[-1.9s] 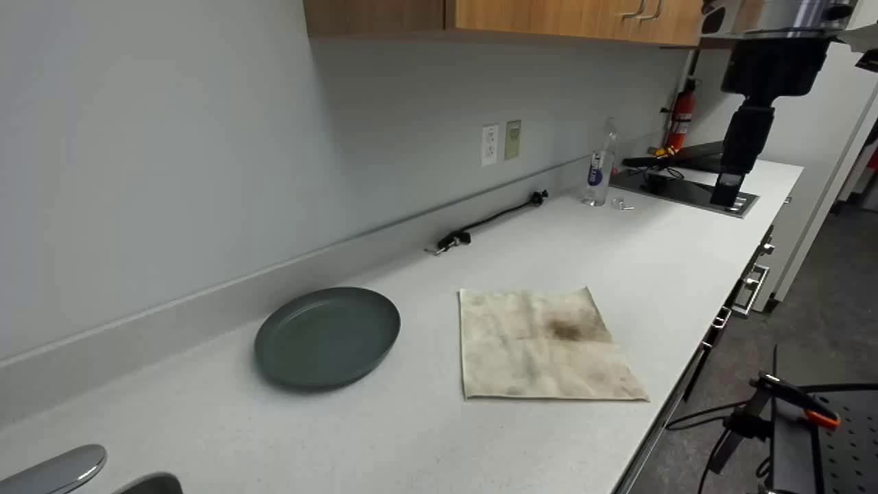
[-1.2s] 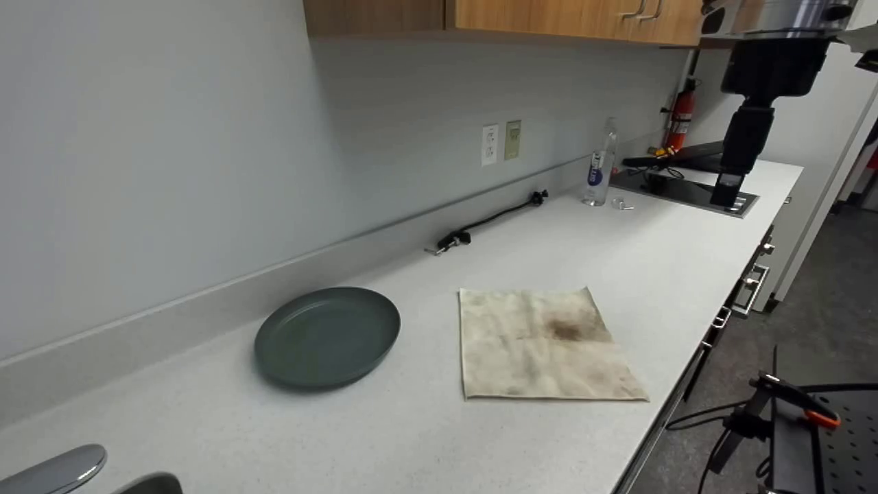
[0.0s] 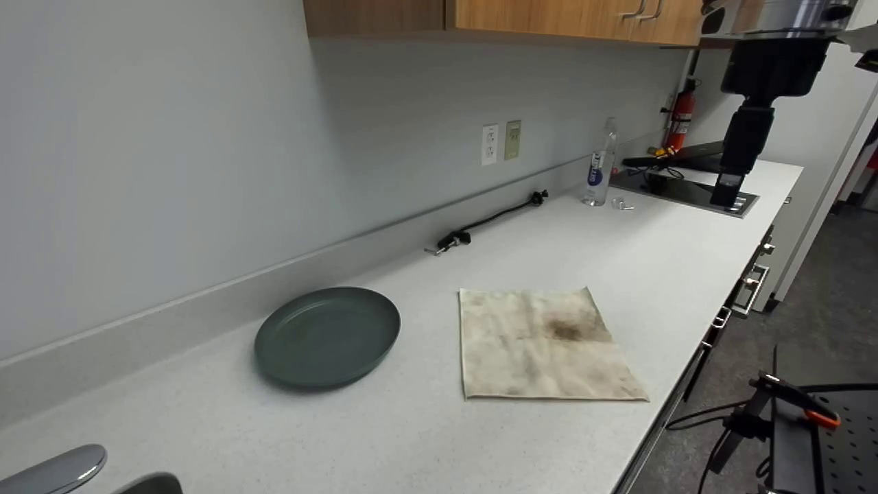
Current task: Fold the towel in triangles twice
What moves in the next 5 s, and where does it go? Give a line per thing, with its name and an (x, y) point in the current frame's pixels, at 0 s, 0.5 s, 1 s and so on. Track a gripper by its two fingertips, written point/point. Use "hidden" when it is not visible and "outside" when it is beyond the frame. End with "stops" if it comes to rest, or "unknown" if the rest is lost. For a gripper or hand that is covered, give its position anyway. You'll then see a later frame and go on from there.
gripper: (726, 185)/(721, 202) (726, 185)/(721, 202) (726, 181)/(722, 197) (724, 178)/(719, 188) (720, 184)/(716, 196) (689, 224)/(683, 241) (654, 261)/(643, 280) (650, 262)/(638, 280) (624, 270)/(607, 281) (618, 279)/(602, 291) (604, 285)/(587, 297)

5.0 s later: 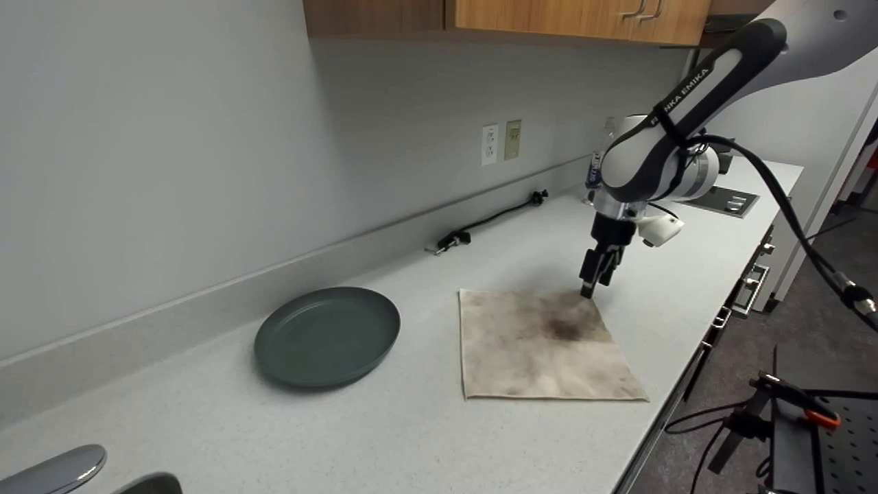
gripper: (604, 285)/(587, 297) (589, 287)/(572, 299) (585, 290)/(569, 300) (580, 293)/(571, 298) (572, 290)/(571, 290) (555, 262)/(554, 262) (537, 262)/(537, 262) (520, 268)/(520, 269) (525, 318)/(524, 318) (530, 356)/(530, 357) (521, 363)/(521, 385)

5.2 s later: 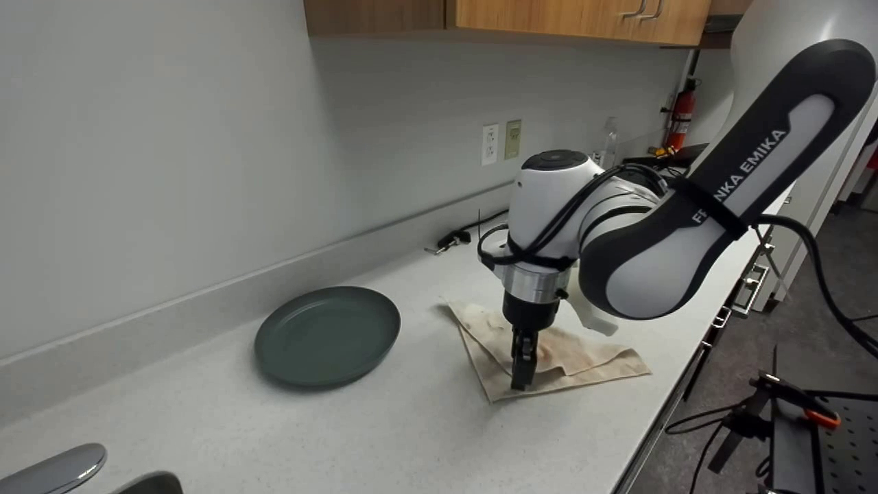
stained beige towel: (534, 355) (534, 355) (534, 355) (534, 355) (534, 355) (534, 355) (533, 355) (531, 354) (534, 352) (556, 351) (570, 348)
gripper: (517, 356)/(517, 386) (518, 327)/(517, 369) (562, 304)/(562, 341) (618, 316)/(618, 350) (633, 328)/(632, 362) (636, 338)/(634, 372) (633, 350)/(632, 380) (622, 354)/(621, 365) (619, 351)/(619, 352) (644, 334)/(644, 336) (658, 305)/(658, 307)

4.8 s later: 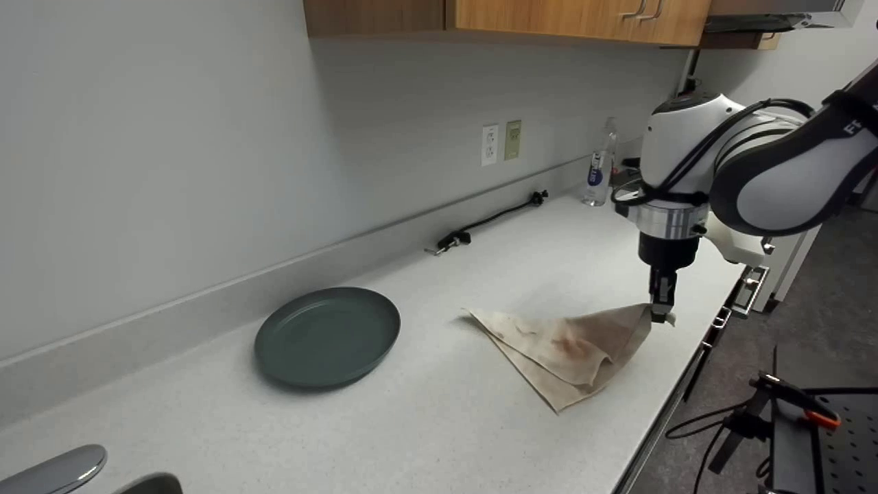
stained beige towel: (569, 350) (571, 346) (571, 344) (562, 348) (554, 351) (548, 350) (543, 347) stops
gripper: (656, 318)/(656, 319) (638, 282)/(638, 284) (608, 286)/(608, 287) (576, 297)/(576, 298) (547, 301)/(547, 303) (526, 303)/(526, 304) (519, 299)/(519, 308) (518, 286)/(516, 314) (526, 273)/(523, 305) (574, 272)/(570, 303) (598, 256)/(593, 286)

